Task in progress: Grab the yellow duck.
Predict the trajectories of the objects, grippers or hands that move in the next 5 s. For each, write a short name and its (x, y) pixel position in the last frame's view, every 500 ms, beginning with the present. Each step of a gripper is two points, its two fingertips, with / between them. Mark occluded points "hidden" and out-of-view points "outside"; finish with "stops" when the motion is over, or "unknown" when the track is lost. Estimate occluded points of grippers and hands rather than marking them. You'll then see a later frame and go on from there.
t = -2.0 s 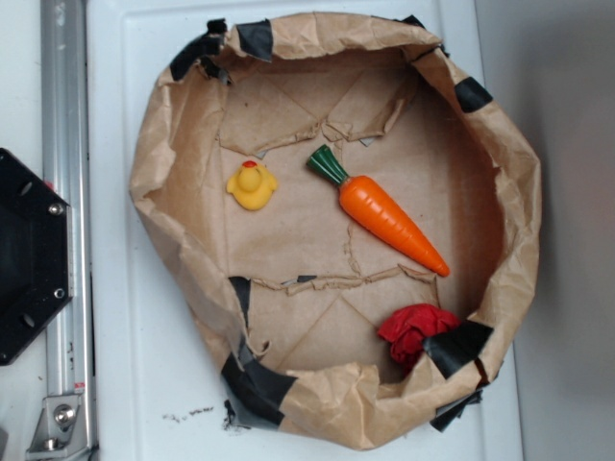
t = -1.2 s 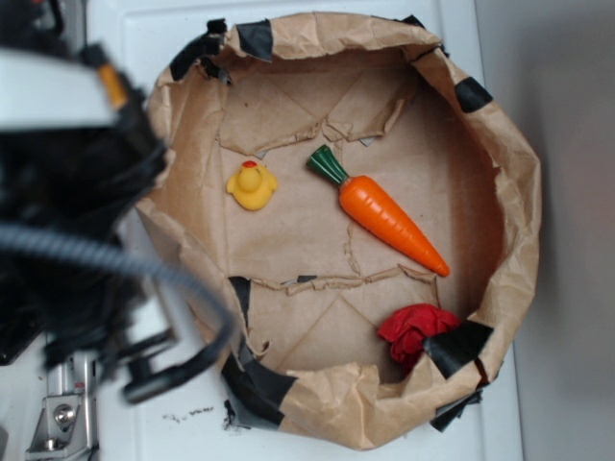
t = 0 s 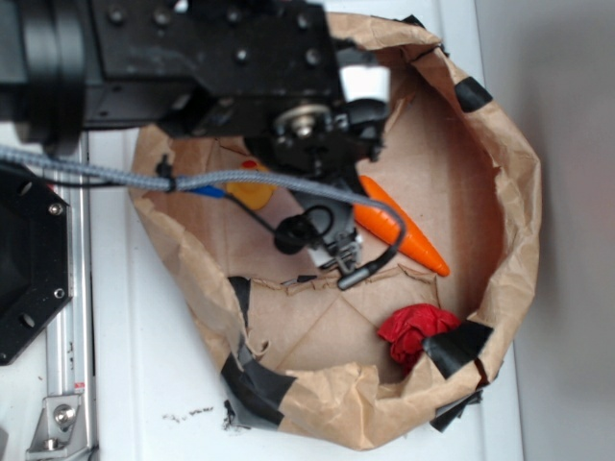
yellow rubber duck: (252, 186) (252, 186) (252, 186) (252, 186) (252, 186) (257, 186) (283, 187) (283, 187) (283, 187) hidden hidden
black robot gripper: (332, 252)/(300, 156) (302, 252)/(268, 156) (299, 267)/(272, 171) (294, 262)/(270, 166) (290, 257)/(268, 161) (283, 249)/(264, 153) (266, 229)/(252, 136) (245, 227)/(233, 135) (246, 235)/(227, 140) (266, 237)/(251, 141) (286, 238)/(275, 142)

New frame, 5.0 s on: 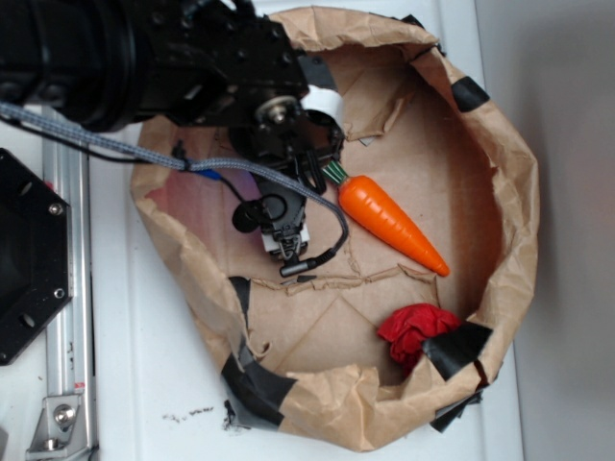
yellow rubber duck: hidden (284, 176) (296, 167) hidden hidden hidden (320, 161) hidden hidden (323, 160) (326, 165)
orange toy carrot: (381, 211) (381, 211) (384, 208) (388, 205) (391, 204) (394, 202) (395, 202) (395, 202) (395, 202) (395, 203) (397, 212)
black robot gripper: (286, 238)/(275, 142) (274, 221)/(264, 132) (280, 206)/(272, 152) (293, 232)/(289, 158) (304, 248)/(302, 154) (311, 230)/(305, 136) (316, 209)/(305, 117) (323, 199)/(309, 108) (328, 203)/(313, 110) (341, 206)/(328, 123) (343, 191)/(332, 141)

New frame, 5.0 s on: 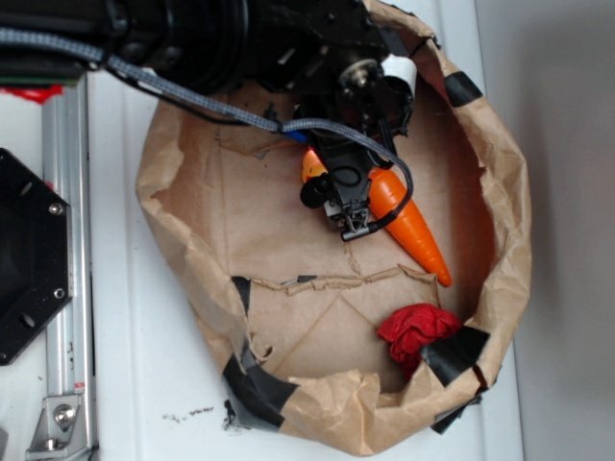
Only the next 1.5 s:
yellow rubber duck: (326, 165) (322, 166) (306, 170) (295, 196)
black robot gripper: (343, 191)/(332, 141) (339, 188)/(330, 145) (326, 193)/(315, 147) (323, 224)/(311, 170)

